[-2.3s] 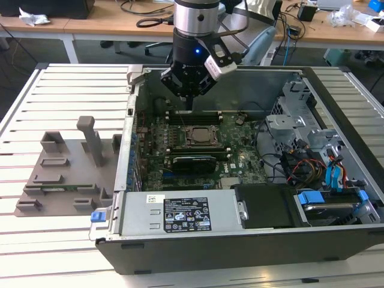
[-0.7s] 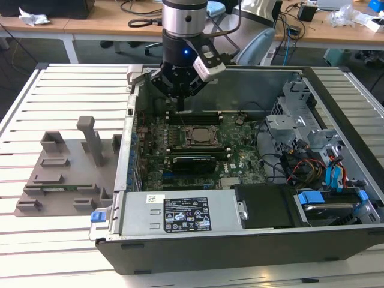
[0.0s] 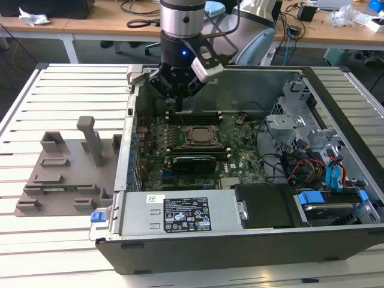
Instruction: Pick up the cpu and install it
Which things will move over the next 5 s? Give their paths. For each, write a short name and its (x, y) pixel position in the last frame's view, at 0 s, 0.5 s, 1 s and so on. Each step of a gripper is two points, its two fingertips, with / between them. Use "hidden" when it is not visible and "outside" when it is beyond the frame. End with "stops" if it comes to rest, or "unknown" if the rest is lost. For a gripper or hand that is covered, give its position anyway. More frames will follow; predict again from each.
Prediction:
thin metal CPU socket lever: (182, 118) (182, 118) (182, 118) (182, 118) (182, 118) (184, 118) (189, 119) (197, 120) stops
gripper: (178, 114)/(177, 114) (177, 116)/(177, 116) (175, 117)/(174, 117) (171, 117)/(171, 117) (171, 115)/(171, 115) (171, 113)/(171, 113) (188, 114)/(188, 114) (193, 114)/(193, 114) (195, 113)/(195, 113) (192, 115)/(192, 115) (190, 118)/(190, 118)

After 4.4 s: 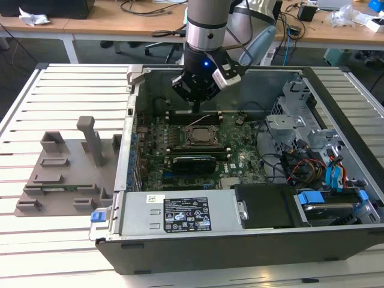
gripper: (193, 115)/(193, 115) (191, 117)/(190, 117) (190, 120)/(190, 120) (191, 122)/(190, 122) (194, 122)/(194, 122) (196, 123)/(196, 123) (198, 124)/(198, 124) (200, 125)/(199, 125) (202, 126)/(202, 126) stops

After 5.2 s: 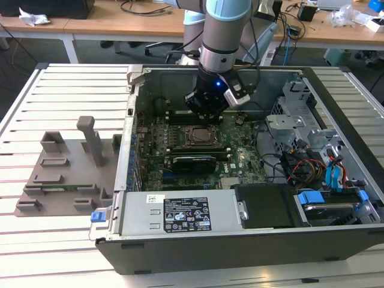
gripper: (204, 127)/(204, 127) (204, 127)/(204, 127) (204, 127)/(204, 127) (205, 125)/(204, 125) (205, 126)/(205, 126) (206, 130)/(205, 130) (206, 134)/(206, 134) (207, 134)/(206, 134) (207, 131)/(207, 131) (207, 129)/(207, 129) (208, 126)/(208, 126)

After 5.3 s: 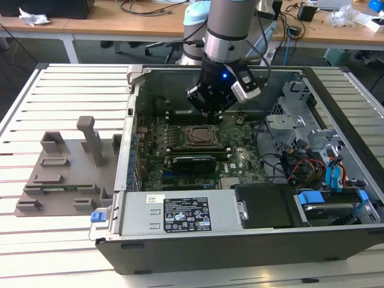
gripper: (208, 125)/(208, 125) (208, 124)/(208, 124) (208, 122)/(208, 122) (209, 120)/(208, 120) (209, 117)/(209, 117) (209, 116)/(209, 116) (209, 116)/(209, 116) (209, 116)/(209, 116) (209, 116)/(209, 116) (210, 119)/(210, 119) (210, 122)/(210, 122)

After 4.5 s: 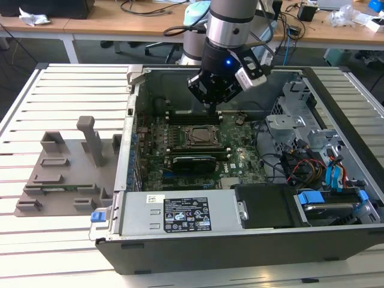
gripper: (210, 119)/(210, 119) (210, 122)/(210, 122) (211, 123)/(210, 123) (211, 125)/(211, 125) (211, 127)/(211, 127) (211, 125)/(211, 125) (212, 132)/(211, 132) (211, 135)/(211, 135) (211, 137)/(210, 137) (210, 140)/(210, 140) (210, 143)/(210, 143)

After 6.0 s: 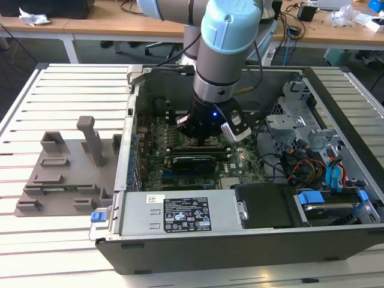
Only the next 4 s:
gripper: (198, 149)/(198, 149) (192, 149)/(192, 150) (184, 150)/(184, 150) (183, 150)/(183, 150) (183, 149)/(183, 149) (183, 147)/(183, 147) (186, 146)/(185, 146) (195, 146)/(195, 146) (203, 146)/(202, 146)

